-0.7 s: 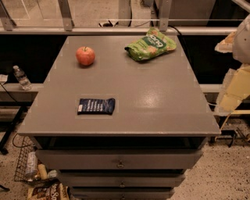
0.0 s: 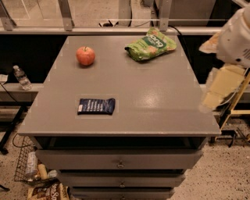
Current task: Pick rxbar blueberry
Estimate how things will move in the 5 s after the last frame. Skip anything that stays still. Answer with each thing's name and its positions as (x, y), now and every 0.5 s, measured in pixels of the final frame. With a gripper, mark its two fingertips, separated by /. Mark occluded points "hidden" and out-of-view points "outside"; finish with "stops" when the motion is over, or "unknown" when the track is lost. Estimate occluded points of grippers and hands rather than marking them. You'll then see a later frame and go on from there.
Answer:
robot gripper: (204, 110)/(201, 49) (157, 115)/(153, 61) (142, 116)/(137, 65) (131, 116)/(127, 68) (122, 117)/(121, 71) (114, 119)/(116, 76) (108, 121)/(111, 79) (101, 122)/(106, 82) (96, 118)/(99, 89) (92, 113)/(94, 96) (93, 111)/(94, 98)

